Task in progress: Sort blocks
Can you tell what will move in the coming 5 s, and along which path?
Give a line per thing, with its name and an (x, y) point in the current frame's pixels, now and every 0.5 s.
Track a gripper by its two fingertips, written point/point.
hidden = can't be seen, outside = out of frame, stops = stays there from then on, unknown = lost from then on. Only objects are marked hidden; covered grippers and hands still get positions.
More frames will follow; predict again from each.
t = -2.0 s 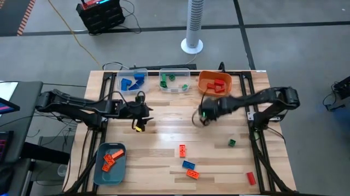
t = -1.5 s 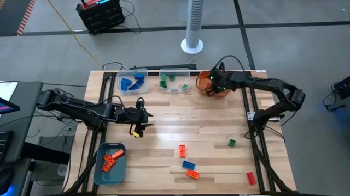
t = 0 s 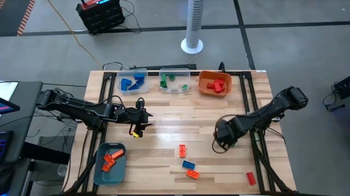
green block: (232, 143) hidden hidden hidden hidden hidden hidden hidden hidden hidden (171, 88)
robot's left gripper: (153, 116)/(153, 124) (153, 116)/(153, 124) (153, 117)/(152, 124) (153, 117)/(152, 124) (153, 117)/(152, 124) (153, 117)/(153, 124) (153, 115)/(153, 122) (153, 119)/(153, 126) (151, 122)/(151, 128) (152, 126)/(151, 132) (161, 138)/(158, 144)
robot's right gripper: (227, 140)/(232, 133) (230, 147)/(234, 138) (230, 145)/(235, 136) (230, 145)/(234, 137) (227, 144)/(229, 141) (209, 133)/(211, 130) (189, 98)/(192, 95) (172, 80)/(175, 77) (170, 84)/(175, 78) (174, 117)/(176, 109) (194, 141)/(198, 133)

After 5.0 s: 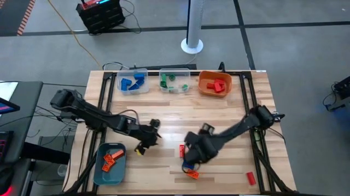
orange block: (182, 151) (182, 151) (182, 151) (182, 151) (182, 152) (182, 152) (178, 143) hidden hidden hidden hidden
robot's left gripper: (161, 138)/(158, 144) (177, 147)/(172, 152) (184, 152)/(178, 156) (182, 145)/(176, 150) (181, 145)/(177, 149) (180, 147)/(178, 149) (176, 138)/(174, 141) (151, 139)/(149, 142) (137, 142)/(136, 146) (111, 152)/(111, 157) (104, 154)/(104, 161)
robot's right gripper: (194, 141)/(198, 133) (209, 153)/(215, 146) (212, 157)/(220, 151) (210, 154)/(218, 148) (207, 153)/(214, 147) (207, 153)/(214, 147) (207, 153)/(215, 147) (213, 143)/(221, 137) (205, 130)/(211, 124) (207, 121)/(213, 115) (200, 123)/(206, 116)

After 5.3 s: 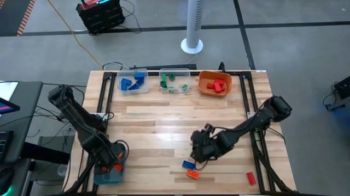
blue block: (189, 165) (189, 165) hidden hidden hidden hidden hidden hidden hidden (148, 137) (147, 138)
robot's left gripper: (103, 156)/(102, 164) (131, 130)/(130, 139) (132, 127)/(131, 135) (130, 129)/(129, 138) (130, 129)/(128, 137) (129, 130)/(128, 138) (138, 132)/(136, 139) (151, 137)/(149, 145) (156, 135)/(154, 143) (158, 135)/(155, 144) (159, 137)/(155, 145)
robot's right gripper: (191, 142)/(195, 134) (188, 167)/(191, 159) (181, 168)/(184, 159) (181, 166)/(185, 156) (184, 167)/(188, 157) (184, 165)/(187, 155) (181, 151)/(182, 147) (164, 140)/(166, 135) (151, 139)/(154, 134) (145, 138)/(148, 133) (144, 139)/(147, 133)

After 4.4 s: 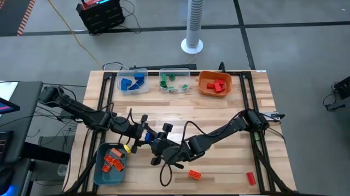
blue block: (148, 137) (147, 137) (148, 135) (139, 111) (126, 82) hidden (137, 82) stops
orange block: (195, 175) (195, 175) (195, 175) (195, 175) (195, 175) hidden (195, 175) hidden hidden hidden (196, 149)
robot's left gripper: (158, 135)/(155, 143) (159, 137)/(155, 145) (158, 137)/(156, 143) (151, 116)/(151, 121) (140, 88)/(142, 92) (134, 80)/(137, 83) (133, 73)/(139, 79) (142, 83)/(145, 91) (147, 94)/(148, 103) (144, 97)/(145, 106) (145, 99)/(146, 108)
robot's right gripper: (145, 138)/(148, 133) (144, 138)/(147, 133) (144, 139)/(147, 131) (166, 141)/(171, 131) (170, 154)/(176, 145) (172, 159)/(178, 150) (180, 167)/(185, 158) (190, 176)/(194, 166) (191, 176)/(195, 167) (191, 175)/(195, 167) (194, 163)/(196, 159)

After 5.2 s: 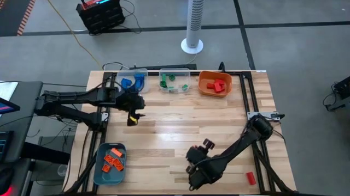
orange block: (196, 149) (168, 148) (161, 143) (154, 138) (148, 134) (146, 130) (137, 131) (125, 142) (117, 153) stops
robot's left gripper: (146, 105)/(145, 114) (151, 127)/(148, 137) (152, 135)/(148, 145) (155, 133)/(150, 144) (156, 131)/(153, 141) (155, 131)/(153, 137) (147, 127)/(145, 132) (122, 147)/(121, 150) (108, 149)/(106, 155) (106, 156)/(102, 163) (126, 144)/(123, 152)
robot's right gripper: (192, 153)/(195, 148) (166, 150)/(168, 145) (148, 144)/(150, 138) (145, 139)/(147, 133) (144, 137)/(146, 131) (145, 136)/(148, 127) (155, 135)/(160, 124) (179, 139)/(185, 131) (182, 142)/(188, 133) (200, 157)/(206, 150) (232, 178)/(241, 172)

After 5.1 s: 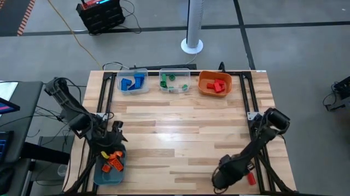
robot's left gripper: (127, 143)/(124, 151) (131, 137)/(128, 145) (132, 136)/(129, 144) (131, 136)/(129, 144) (131, 137)/(128, 145) (130, 136)/(128, 144) (130, 136)/(127, 144) stops
robot's right gripper: (235, 180)/(244, 174) (245, 182)/(254, 178) (244, 178)/(253, 176) (243, 174)/(253, 171) (236, 177)/(245, 174) (232, 173)/(241, 170) (235, 166)/(243, 163) (230, 180)/(239, 179) (238, 191)/(247, 188) (232, 180)/(240, 177) (221, 166)/(228, 162)

